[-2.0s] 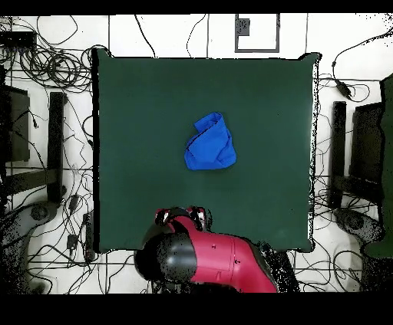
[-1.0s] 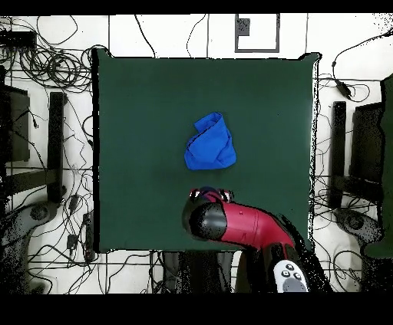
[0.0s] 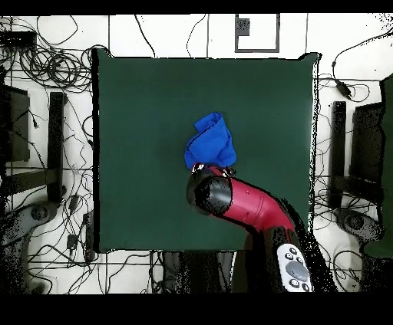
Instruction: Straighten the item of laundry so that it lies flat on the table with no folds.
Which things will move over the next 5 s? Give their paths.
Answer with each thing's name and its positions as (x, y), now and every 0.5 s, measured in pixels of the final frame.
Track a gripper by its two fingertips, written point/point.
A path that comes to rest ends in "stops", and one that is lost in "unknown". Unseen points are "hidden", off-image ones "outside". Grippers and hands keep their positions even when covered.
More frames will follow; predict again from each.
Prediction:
gripper: (208, 164)/(220, 167) (212, 148)/(224, 152) (211, 143)/(222, 147) (212, 143)/(224, 147) (215, 144)/(226, 148) (225, 140)/(236, 145) (227, 139)/(238, 144) (223, 136)/(233, 141) (223, 135)/(233, 140) (223, 132)/(233, 137) (223, 132)/(234, 136)

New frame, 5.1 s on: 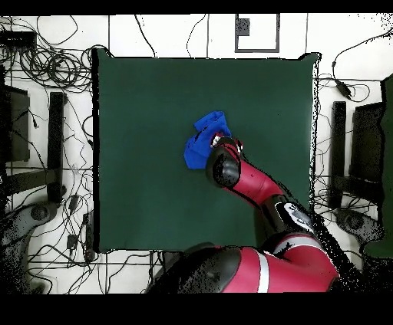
gripper: (224, 132)/(233, 136) (229, 134)/(229, 134) (229, 134)/(229, 134) (226, 133)/(228, 134) (222, 136)/(233, 140) (224, 141)/(235, 145) (218, 138)/(229, 143) (209, 126)/(220, 132) (210, 123)/(221, 129) (219, 117)/(229, 124) (218, 119)/(228, 126)

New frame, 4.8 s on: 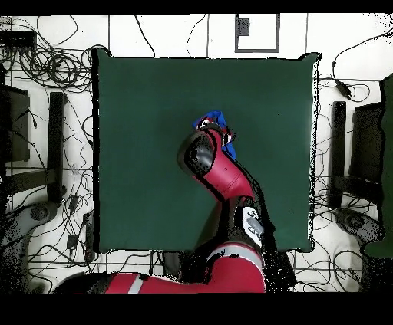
gripper: (219, 117)/(228, 125) (214, 119)/(224, 127) (208, 118)/(218, 125) (212, 110)/(222, 117) (213, 109)/(223, 116) (213, 113)/(223, 120) (218, 114)/(226, 122) (217, 110)/(226, 118) (222, 110)/(222, 110) (223, 112)/(223, 112) (230, 109)/(232, 111)

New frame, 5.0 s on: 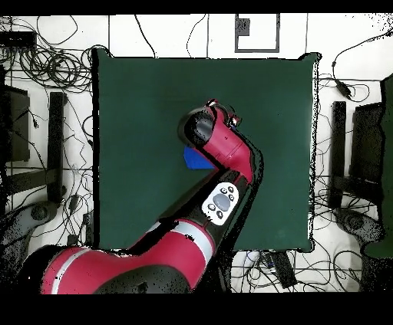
gripper: (229, 109)/(233, 112) (229, 101)/(238, 110) (225, 98)/(235, 106) (226, 101)/(235, 110) (225, 109)/(234, 116) (219, 113)/(228, 121) (214, 118)/(223, 125) (213, 114)/(222, 122) (211, 117)/(220, 124) stops

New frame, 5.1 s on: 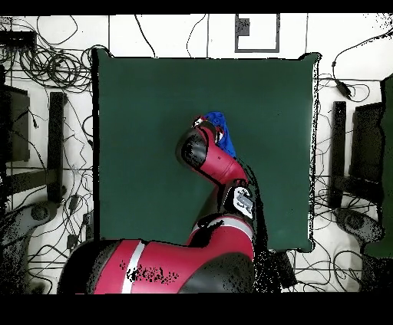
blue cloth: (211, 143) (211, 143) (210, 143) (210, 144) (212, 147) (214, 152) (214, 155) stops
gripper: (211, 118)/(220, 124) (216, 121)/(216, 121) (216, 121)/(216, 121) (215, 122)/(215, 122) (218, 130)/(218, 130) (226, 138)/(226, 138) (228, 144)/(228, 144) (226, 147)/(228, 148) (222, 145)/(232, 152) stops

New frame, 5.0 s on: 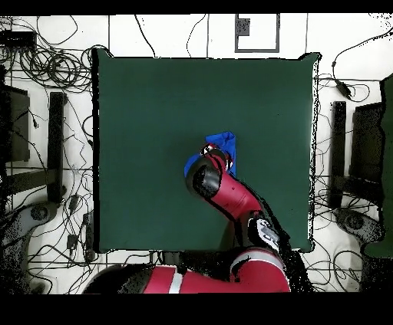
blue cloth: (213, 158) (213, 158) (212, 158) (212, 158) (204, 161) (201, 161) (201, 163) (195, 165) (188, 171) (191, 171) (188, 177)
gripper: (219, 145)/(228, 152) (216, 145)/(222, 150) (219, 148)/(219, 148) (220, 147)/(220, 147) (211, 150)/(211, 150) (207, 151)/(207, 151) (215, 156)/(215, 156) (207, 162)/(207, 162) (195, 172)/(195, 172) (201, 174)/(201, 174) (200, 184)/(200, 184)

